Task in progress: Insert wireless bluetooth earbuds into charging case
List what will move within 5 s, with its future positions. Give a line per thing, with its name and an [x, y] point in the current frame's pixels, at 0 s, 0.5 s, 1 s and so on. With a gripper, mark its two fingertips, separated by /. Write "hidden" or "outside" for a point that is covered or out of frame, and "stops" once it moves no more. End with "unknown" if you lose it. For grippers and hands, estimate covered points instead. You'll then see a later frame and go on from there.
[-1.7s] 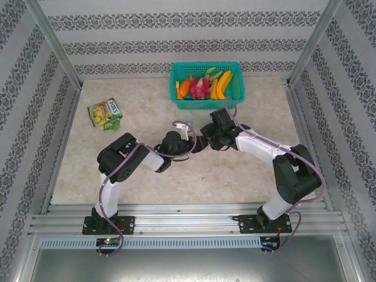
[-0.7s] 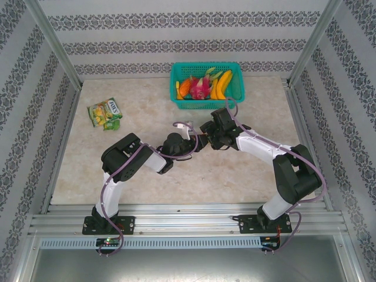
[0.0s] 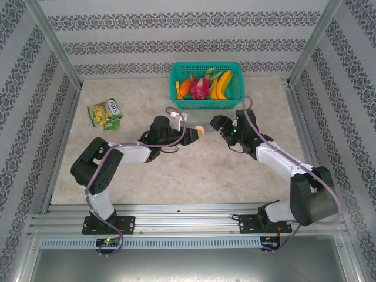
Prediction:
pink earbud charging case: [199, 130] [196, 131] [193, 132] [192, 132] stops
robot's left gripper: [199, 132]/[201, 133] [194, 133]/[195, 134] [193, 135]/[194, 136] [191, 134]/[193, 135] [191, 134]/[193, 135] [189, 133]/[191, 134] [188, 134]/[190, 134] stops
robot's right gripper: [212, 122]/[221, 132] [207, 129]/[216, 132] [196, 132]/[204, 134] [199, 131]/[206, 134] [201, 129]/[209, 133] [190, 124]/[196, 135] [185, 125]/[188, 134] [185, 124]/[188, 132] [186, 124]/[188, 131] [186, 123]/[188, 131] [204, 112]/[208, 123]

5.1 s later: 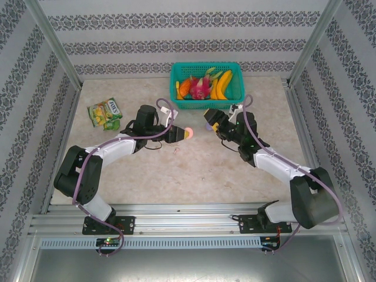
pink earbud charging case: [189, 133] [188, 132] [188, 131] [188, 130] [189, 134] [190, 133] [189, 132] [189, 131] [189, 130] [189, 130] [191, 125]
robot's left gripper: [186, 133]/[188, 133] [186, 131]/[188, 132] [186, 131]/[188, 132] [186, 130]/[187, 131] [187, 134]/[189, 135] [188, 133]/[189, 134] [188, 133]/[189, 133] [187, 132]/[188, 132] [187, 131]/[188, 132] [186, 131]/[189, 132] [179, 126]/[188, 131]
robot's right gripper: [204, 113]/[210, 122] [192, 131]/[200, 133] [193, 131]/[200, 134] [197, 131]/[204, 135] [199, 132]/[204, 134] [193, 134]/[198, 136] [192, 134]/[196, 135] [191, 133]/[193, 134] [191, 132]/[192, 133] [191, 132]/[191, 132] [195, 127]/[195, 127]

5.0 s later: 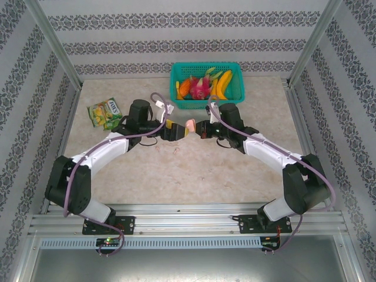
pink earbud charging case: [191, 125] [190, 116] [190, 116] [189, 119] [187, 122] [185, 125] [185, 126] [184, 126] [184, 127] [184, 128] [181, 125]
robot's left gripper: [179, 126]/[188, 131] [162, 111]/[178, 120] [166, 122]/[178, 131] [175, 127]/[182, 135] [177, 128]/[183, 134] [179, 129]/[183, 133] [182, 131]/[185, 134] [183, 132]/[185, 135] [183, 133]/[185, 136] stops
robot's right gripper: [195, 127]/[195, 127] [196, 115]/[196, 115] [195, 111]/[195, 111] [195, 117]/[196, 116] [190, 122]/[191, 122] [189, 124]/[189, 124] [189, 125]/[189, 124] [189, 125]/[189, 125] [189, 126]/[189, 125] [189, 127]/[190, 126] [190, 129]/[199, 120]

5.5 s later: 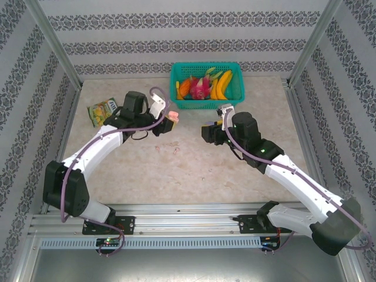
pink earbud charging case: [173, 117] [160, 120] [160, 116] [155, 114] [150, 112] [146, 110] stops
robot's left gripper: [172, 121]/[175, 123] [160, 122]/[163, 124] [161, 118]/[164, 120] [157, 116]/[160, 118] [150, 111]/[153, 113] stops
robot's right gripper: [203, 127]/[215, 124] [196, 135]/[208, 135] [184, 131]/[196, 132] [181, 133]/[194, 137] [176, 142]/[189, 145] [173, 146]/[185, 149] [174, 150]/[183, 151] [178, 151]/[184, 152] stops

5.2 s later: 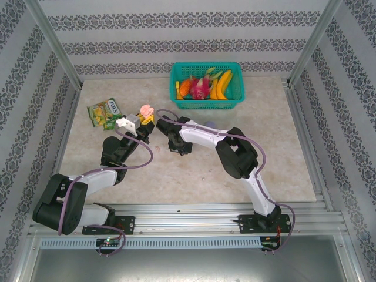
pink earbud charging case: [146, 111] [147, 111] [151, 115] [159, 120] [168, 119] [170, 114] stops
robot's left gripper: [148, 112]/[152, 114] [149, 112]/[152, 114] [152, 116]/[156, 118] [161, 122]/[164, 125] [171, 121]/[173, 124] [172, 116]/[174, 119] stops
robot's right gripper: [180, 150]/[184, 150] [184, 150]/[188, 150] [191, 141]/[195, 142] [196, 119]/[201, 120] [190, 104]/[195, 105] [174, 107]/[179, 106] [173, 105]/[178, 103] [174, 110]/[179, 108] [175, 109]/[180, 108] [174, 110]/[179, 109] [173, 113]/[181, 110]

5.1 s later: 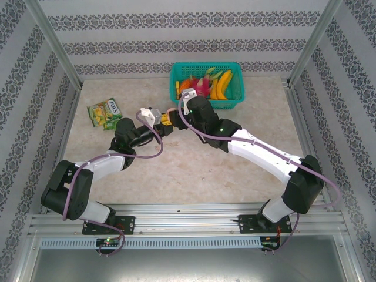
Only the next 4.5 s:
pink earbud charging case: [172, 114] [171, 114] [169, 114] [169, 114] [172, 113] [174, 109] [175, 108] [176, 108] [177, 108] [179, 108]
pink earbud: hidden hidden [171, 116] [170, 115] [174, 114] [175, 111] [176, 109] [177, 109] [179, 109] [180, 109]
teal plastic basket: [207, 85] [207, 85] [207, 85] [207, 85] [207, 85] [207, 85] [207, 85] [207, 84] [215, 89] [220, 92]
pink dragon fruit: [200, 88] [200, 88] [200, 88] [200, 88] [200, 88] [200, 88] [200, 88] [201, 88] [208, 93] [213, 97]
yellow banana bunch: [221, 86] [221, 86] [221, 86] [221, 86] [221, 86] [221, 86] [221, 86] [221, 84] [227, 88] [231, 91]
orange toy fruit: [186, 88] [186, 88] [186, 88] [186, 88] [186, 88] [186, 88] [186, 88] [187, 88] [194, 95] [198, 99]
robot's left gripper: [174, 117]/[177, 120] [174, 117]/[177, 120] [171, 117]/[173, 120] [170, 116]/[173, 119] [174, 115]/[176, 118] [175, 113]/[178, 116] [177, 111]/[179, 113] [177, 111]/[180, 114] [179, 110]/[181, 113] [180, 110]/[183, 113]
robot's right gripper: [173, 112]/[182, 109] [170, 102]/[182, 100] [217, 113]/[229, 119] [263, 109]/[271, 120] [274, 112]/[280, 122] [279, 112]/[286, 120] [256, 115]/[264, 123] [238, 99]/[246, 108] [258, 100]/[266, 109] [260, 107]/[267, 115]

